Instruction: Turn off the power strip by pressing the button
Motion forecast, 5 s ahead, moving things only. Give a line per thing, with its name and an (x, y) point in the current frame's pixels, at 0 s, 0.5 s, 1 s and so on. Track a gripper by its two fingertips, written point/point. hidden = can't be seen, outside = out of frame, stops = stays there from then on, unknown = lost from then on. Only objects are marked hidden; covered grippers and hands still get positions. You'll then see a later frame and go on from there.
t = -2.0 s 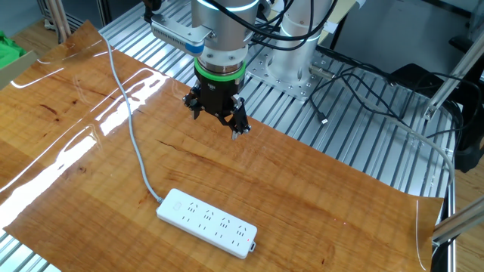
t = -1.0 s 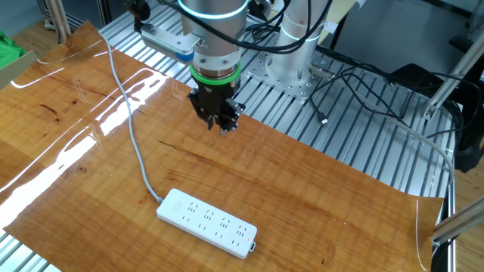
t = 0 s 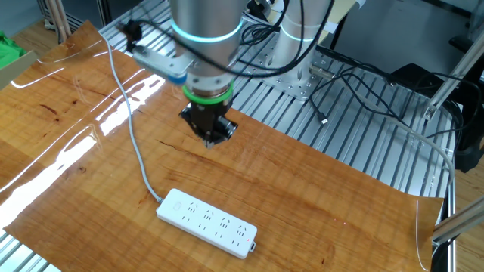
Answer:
gripper: (206, 149)/(206, 149) (197, 162)/(197, 162) (189, 171)/(189, 171) (183, 179)/(183, 179) (181, 183)/(181, 183) (178, 189)/(178, 189) (176, 194)/(176, 194) stops

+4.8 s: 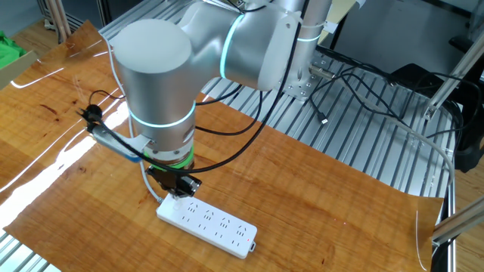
gripper: (177, 196)/(177, 196) (176, 197)/(176, 197) (177, 197)/(177, 197) (179, 196)/(176, 194) (180, 199)/(173, 195) (183, 201)/(170, 194) (180, 203)/(161, 192) stops

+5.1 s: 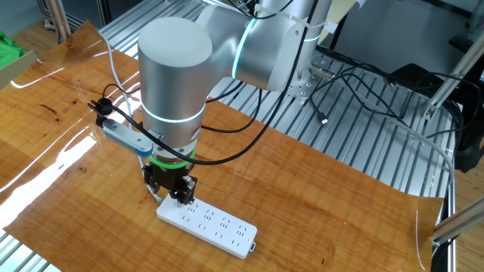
gripper: (179, 204)/(159, 193) (198, 200)/(177, 187) (191, 204)/(171, 189) (166, 203)/(144, 191) (160, 204)/(139, 193) (173, 200)/(152, 189) (175, 201)/(154, 190) (179, 202)/(158, 191) (176, 202)/(155, 191) (176, 202)/(155, 191) (176, 208)/(155, 197)

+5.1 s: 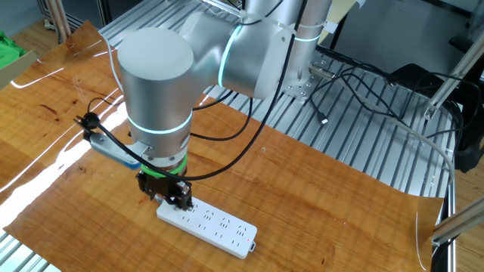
gripper: (176, 210)/(155, 199) (177, 207)/(156, 196) (176, 202)/(155, 191) (176, 204)/(155, 193) (176, 205)/(155, 194) (177, 198)/(157, 188) (178, 199)/(157, 188) (181, 200)/(156, 186) (180, 200)/(152, 185) (179, 200)/(152, 186) (177, 205)/(150, 192)

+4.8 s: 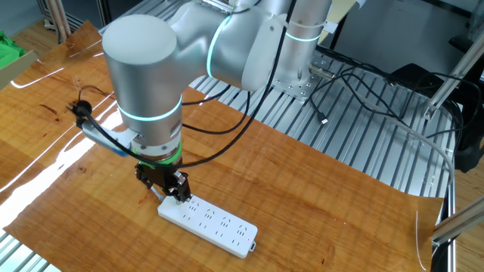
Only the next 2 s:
gripper: (178, 204)/(151, 190) (178, 205)/(151, 190) (179, 198)/(151, 182) (176, 196)/(151, 183) (168, 191)/(161, 188)

